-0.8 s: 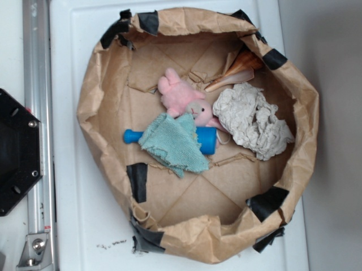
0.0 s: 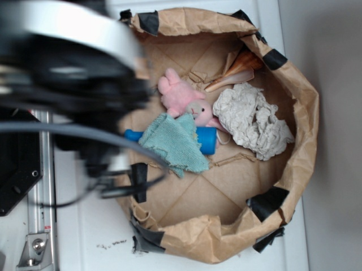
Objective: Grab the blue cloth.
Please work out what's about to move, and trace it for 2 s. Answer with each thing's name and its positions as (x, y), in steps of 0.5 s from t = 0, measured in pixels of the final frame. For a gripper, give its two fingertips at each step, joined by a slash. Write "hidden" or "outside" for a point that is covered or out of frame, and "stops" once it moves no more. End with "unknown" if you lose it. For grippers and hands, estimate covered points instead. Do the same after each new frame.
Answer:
black robot gripper: (116, 76)/(110, 138) (138, 92)/(134, 144) (161, 107)/(158, 149) (181, 119)/(178, 150) (189, 117)/(188, 133)

